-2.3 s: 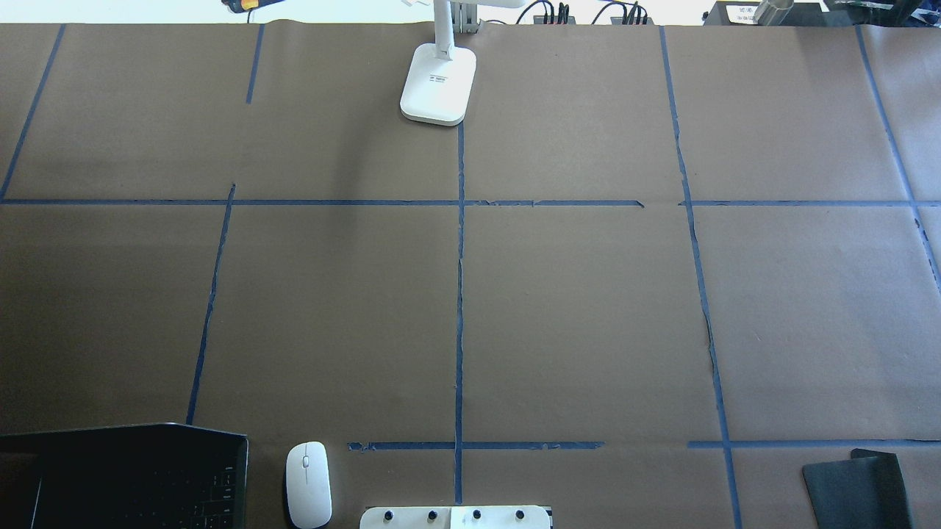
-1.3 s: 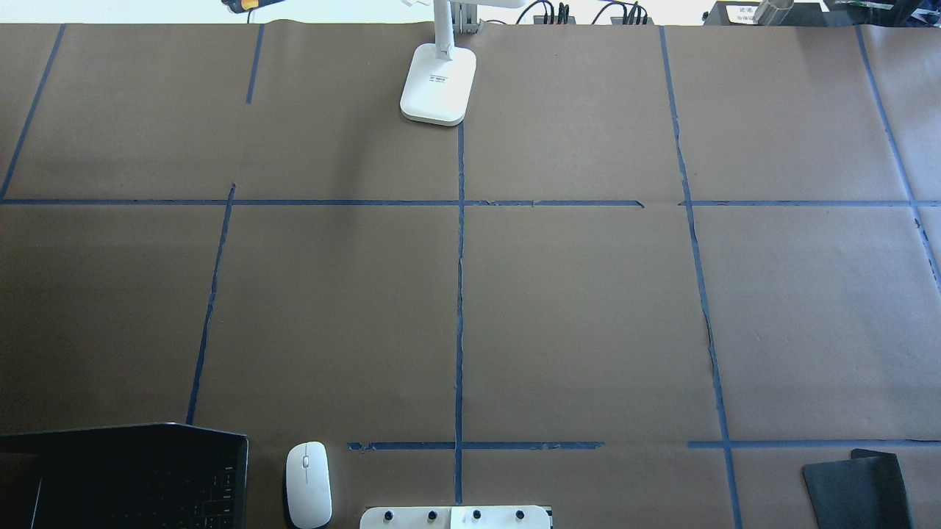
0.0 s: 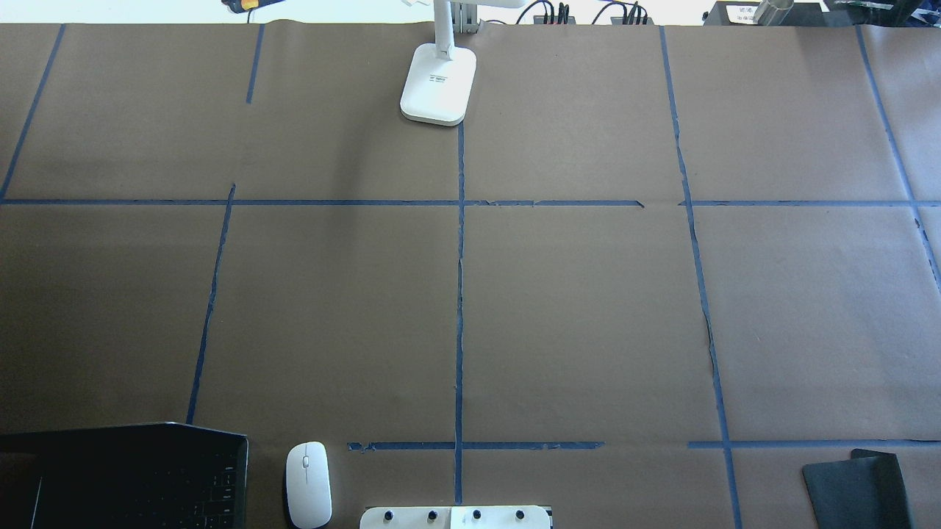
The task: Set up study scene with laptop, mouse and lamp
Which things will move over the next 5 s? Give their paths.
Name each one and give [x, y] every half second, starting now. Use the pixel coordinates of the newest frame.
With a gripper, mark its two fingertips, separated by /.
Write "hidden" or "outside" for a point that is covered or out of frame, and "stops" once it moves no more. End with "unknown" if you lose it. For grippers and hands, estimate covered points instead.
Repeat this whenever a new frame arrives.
grey laptop: [129, 522] [129, 522] [129, 522] [129, 522] [129, 522] [129, 518] [138, 501] [135, 462] [151, 398] [201, 293] [260, 216]
robot's left gripper: outside outside [26, 333]/[13, 407] [47, 378]/[28, 454] [59, 399]/[38, 470] [66, 417]/[54, 459] [77, 427]/[76, 432] [65, 385]/[64, 390] [83, 313]/[82, 317] [156, 207]/[155, 211] [239, 136]/[238, 139]

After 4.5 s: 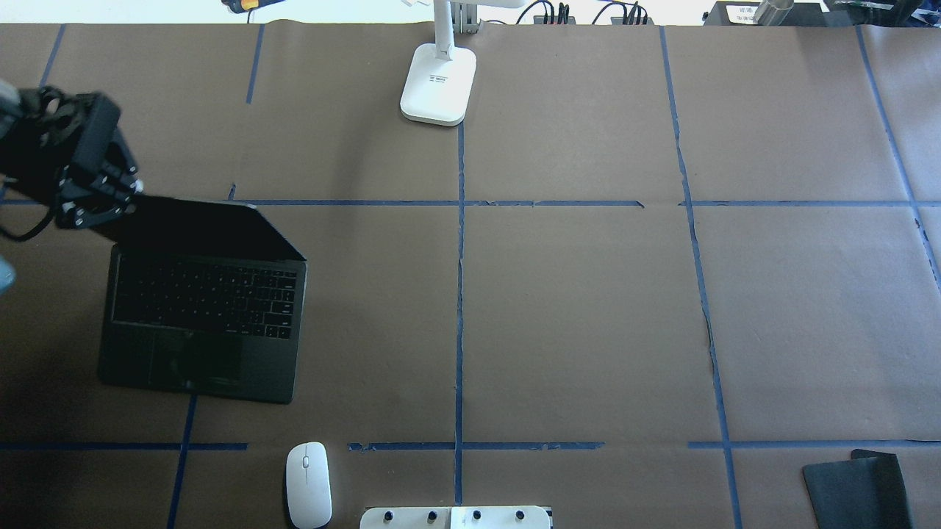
grey laptop: [198, 297] [256, 217] [327, 191] [343, 187] [353, 184] stops
robot's left gripper: [152, 212]/[150, 216] [235, 138]/[234, 142] [314, 115]/[314, 119] [345, 112]/[345, 116] [348, 93]/[349, 119] [301, 79]/[304, 114] [177, 117]/[185, 160] outside/[21, 188] outside outside outside
robot's right gripper: outside outside outside outside outside outside outside outside outside [900, 362]/outside [864, 434]/[918, 434]

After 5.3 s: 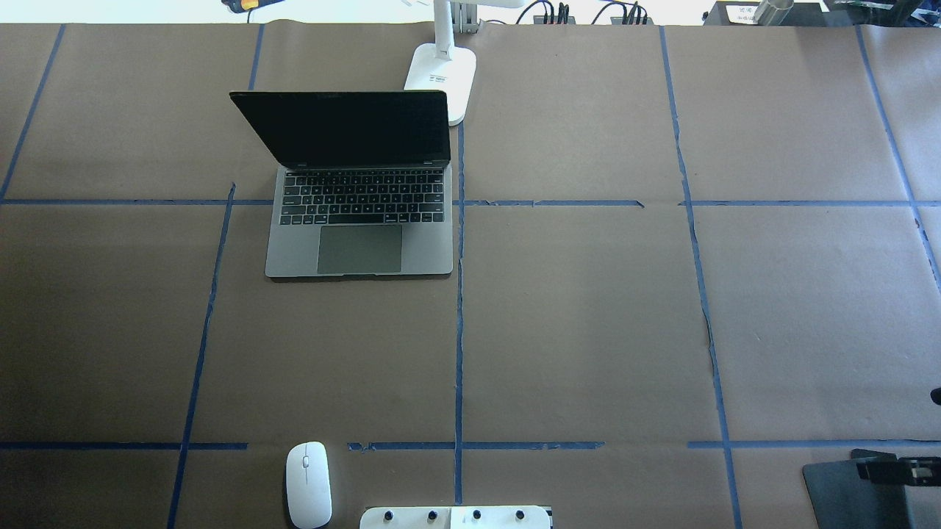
black mouse pad: [860, 508] [860, 508] [859, 508] [857, 508] [845, 508] [829, 502] [767, 462] [697, 395] [602, 313] [517, 245] [511, 216]
robot's right gripper: [864, 468]/[919, 466] [881, 500]/[935, 497] [878, 521]/[931, 516] [878, 528]/[912, 526] [895, 526]/[897, 526] [877, 516]/[878, 516] [811, 476]/[812, 476] [741, 415]/[741, 416] [630, 323]/[631, 323] [538, 247]/[539, 247] [526, 216]/[527, 216]

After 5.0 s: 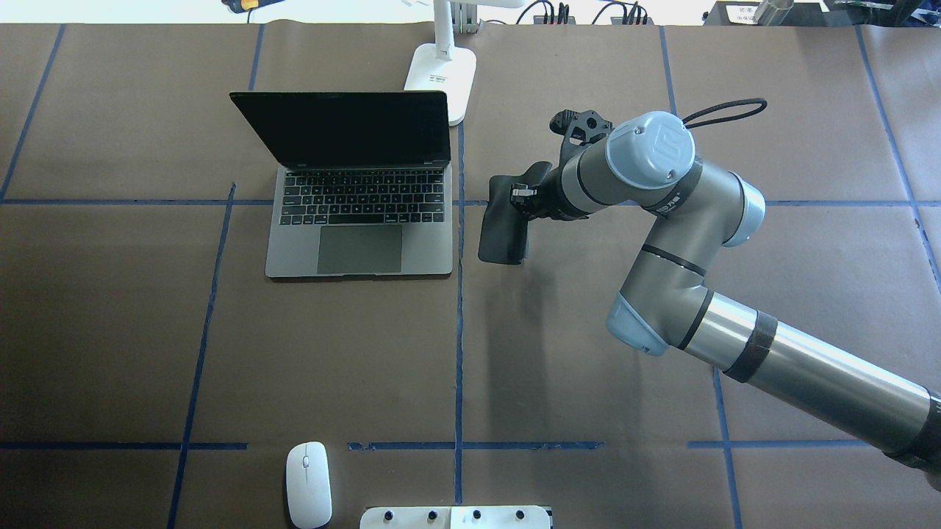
robot's left gripper: outside outside outside outside [29, 252]/[90, 265] [128, 325]/[193, 338] [222, 396]/[284, 414] [247, 459]/[312, 461] [261, 498]/[324, 476] [269, 504]/[331, 482] [273, 503]/[335, 483]
robot's right gripper: [526, 216]/[526, 216] [524, 213]/[538, 216] [544, 196]/[593, 201] [633, 184]/[686, 176] [820, 191]/[871, 169] outside outside stops

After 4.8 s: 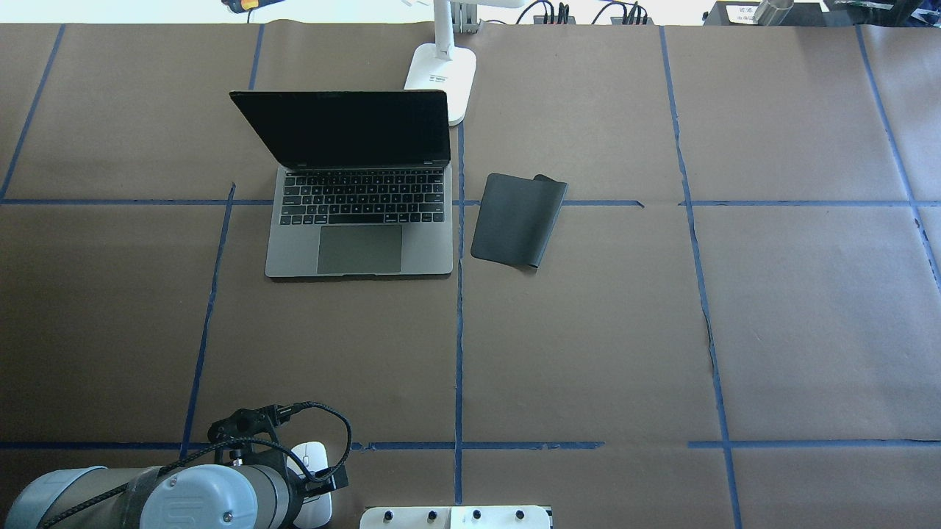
white computer mouse: [309, 485] [309, 485] [318, 480] [320, 469] [367, 415] [422, 346] [476, 273] [503, 246] [529, 219] stops
robot's left gripper: [269, 503]/[331, 483] [283, 502]/[344, 483] [297, 494]/[339, 483] [298, 482]/[339, 472] [331, 441]/[372, 437] [403, 353]/[444, 352] [467, 262]/[505, 263] [514, 219]/[549, 220] [511, 217]/[551, 218] [501, 216]/[555, 216] [407, 258]/[465, 257]

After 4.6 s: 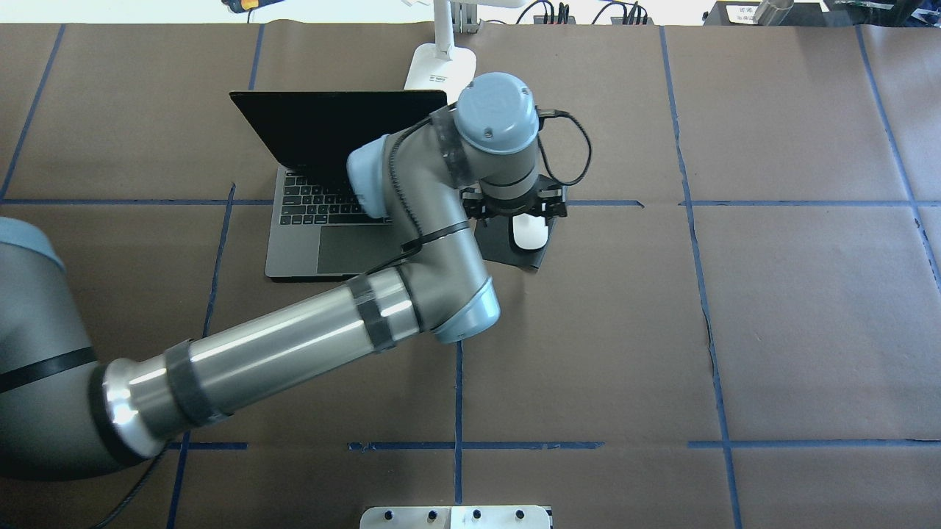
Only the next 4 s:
robot's left gripper: [485, 225]/[539, 224] [370, 269]/[429, 270] [211, 267]/[271, 283] outside/[54, 250] outside outside outside outside outside

